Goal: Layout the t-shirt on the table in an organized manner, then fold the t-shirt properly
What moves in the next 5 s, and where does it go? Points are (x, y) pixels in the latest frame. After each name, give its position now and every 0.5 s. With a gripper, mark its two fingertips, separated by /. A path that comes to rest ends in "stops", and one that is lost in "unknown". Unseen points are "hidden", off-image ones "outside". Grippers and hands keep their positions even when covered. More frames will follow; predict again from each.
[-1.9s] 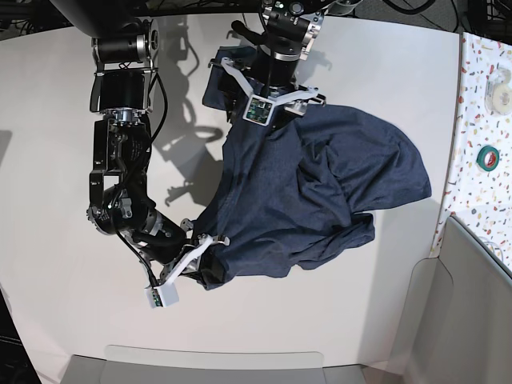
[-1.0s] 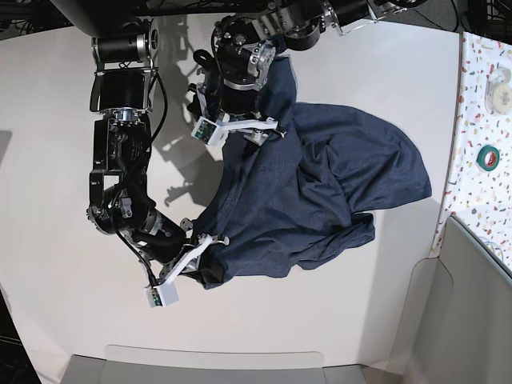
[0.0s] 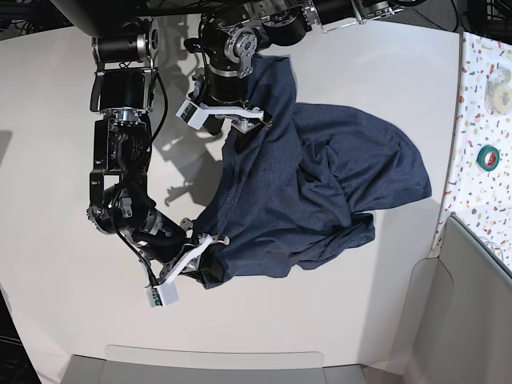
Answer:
navy blue t-shirt: (302, 180) (303, 181) (306, 182) (314, 185) (328, 187) (348, 189) (369, 212) (398, 239) (420, 260) (426, 261) (410, 234)
robot's left gripper: (241, 148)/(218, 131) (247, 157)/(224, 141) (255, 154)/(247, 149) (263, 160)/(261, 160) (301, 179)/(299, 179) (361, 189)/(358, 190) (454, 202)/(449, 204) outside outside outside outside
robot's right gripper: (223, 269)/(222, 270) (223, 269)/(222, 269) (223, 269)/(222, 269) (223, 270)/(221, 271) (222, 290)/(220, 290) (248, 292)/(247, 293) (310, 357)/(309, 359) outside outside outside outside

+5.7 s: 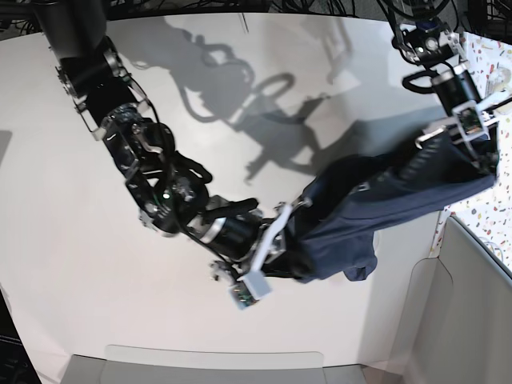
navy blue t-shirt: (388, 196) (356, 200) (300, 186) (266, 182) (266, 179) (266, 171) (250, 166) (236, 167) (229, 168) stops
robot's left gripper: (501, 180)/(499, 181) (429, 152)/(427, 152) (317, 121)/(315, 120) (213, 96)/(211, 94) (186, 93)/(185, 91) (156, 68)/(156, 66) (119, 68)/(120, 66) (118, 83)/(117, 60) (147, 135)/(138, 108) (219, 176)/(205, 158) (283, 193)/(283, 193)
robot's right gripper: (315, 261)/(314, 262) (227, 263)/(225, 264) (146, 230)/(145, 231) (116, 241)/(115, 242) (157, 252)/(156, 253) (180, 279)/(178, 280) (151, 264)/(150, 265) (136, 255)/(123, 262) (97, 277)/(67, 282) (135, 236)/(102, 239) (155, 184)/(155, 184)

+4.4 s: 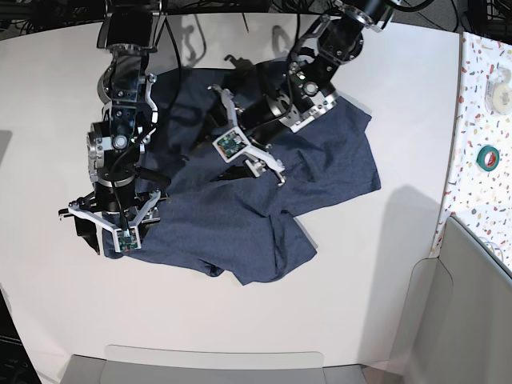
navy blue t-shirt: (229, 168) (229, 168) (229, 168) (227, 167) (225, 167) (224, 166) (224, 166) (224, 166) (229, 167) (236, 166) (240, 166)
robot's left gripper: (209, 177)/(192, 154) (267, 189)/(267, 188) (320, 199)/(319, 199) (322, 194)/(321, 193) (369, 218)/(368, 218) (349, 206)/(348, 206) (342, 203)/(341, 202) (354, 190)/(353, 190) (384, 187)/(383, 187) (437, 167)/(436, 167) (448, 156)/(447, 156)
robot's right gripper: (131, 238)/(99, 242) (152, 195)/(149, 195) (152, 161)/(152, 161) (110, 138)/(110, 138) (68, 132)/(68, 132) (106, 150)/(106, 150) (126, 128)/(126, 128) (122, 128)/(122, 128) (115, 128)/(115, 128) (99, 126)/(99, 126) (85, 122)/(85, 122)

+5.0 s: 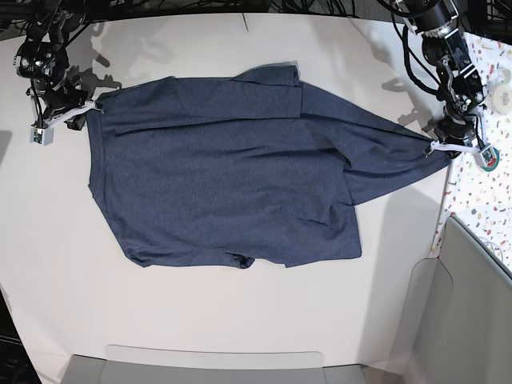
robot's left gripper: (448, 156)/(447, 156) (439, 177)/(437, 178) (375, 209)/(374, 209) (372, 205)/(371, 206) (354, 202)/(353, 202) (379, 207)/(378, 208) (401, 205)/(401, 205) (366, 213)/(366, 213) (355, 215)/(355, 215) (350, 208)/(349, 208) (346, 195)/(346, 195)
robot's right gripper: (85, 122)/(85, 122) (78, 174)/(78, 174) (132, 196)/(132, 196) (135, 179)/(135, 179) (136, 178)/(136, 178) (114, 171)/(114, 171) (98, 160)/(98, 160) (92, 189)/(92, 189) (123, 223)/(123, 223) (140, 209)/(140, 209) (141, 206)/(141, 206)

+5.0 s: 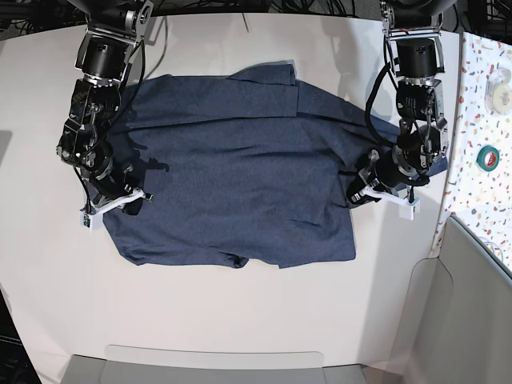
navy blue t-shirt: (238, 165) (244, 167) (246, 167) (246, 165) (246, 162) (246, 162) (246, 162) (248, 161) (253, 160) stops
robot's left gripper: (346, 195)/(346, 195) (373, 198)/(373, 198) (403, 192)/(402, 193) (423, 179)/(423, 179) (410, 194)/(410, 194) (376, 221)/(376, 221) (372, 218)/(372, 218) (386, 209)/(385, 209) (420, 198)/(420, 198) (406, 220)/(406, 220) (389, 251)/(389, 251)
robot's right gripper: (141, 206)/(141, 206) (135, 200)/(135, 200) (113, 186)/(113, 186) (99, 174)/(99, 174) (77, 194)/(77, 194) (134, 193)/(134, 193) (134, 178)/(134, 178) (133, 168)/(133, 168) (125, 161)/(125, 161) (132, 184)/(132, 184) (156, 174)/(156, 174)

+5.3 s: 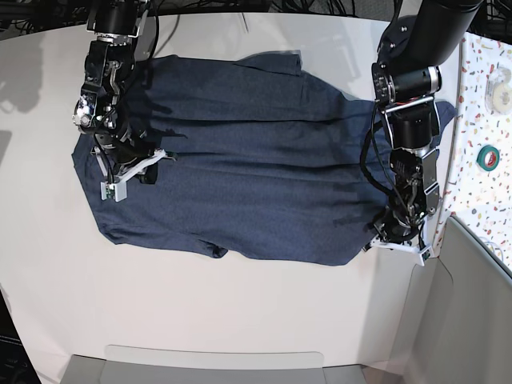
navy blue t-shirt: (253, 159) (253, 159) (253, 159) (253, 159) (253, 159) (253, 159) (254, 159) (255, 156) (254, 152) (253, 148) (253, 146)
robot's left gripper: (379, 245)/(378, 245) (371, 236)/(371, 236) (354, 234)/(354, 234) (363, 246)/(354, 251) (366, 242)/(351, 251) (341, 243)/(321, 248) (357, 241)/(340, 240) (345, 232)/(344, 232) (335, 205)/(330, 205) (356, 186)/(344, 185) (352, 166)/(348, 166)
robot's right gripper: (156, 173)/(156, 173) (156, 173)/(156, 173) (159, 174)/(159, 174) (160, 173)/(160, 173) (160, 172)/(160, 172) (161, 171)/(161, 171) (163, 170)/(163, 170) (163, 169)/(163, 169) (163, 169)/(163, 169) (166, 173)/(166, 173) (166, 174)/(166, 174)

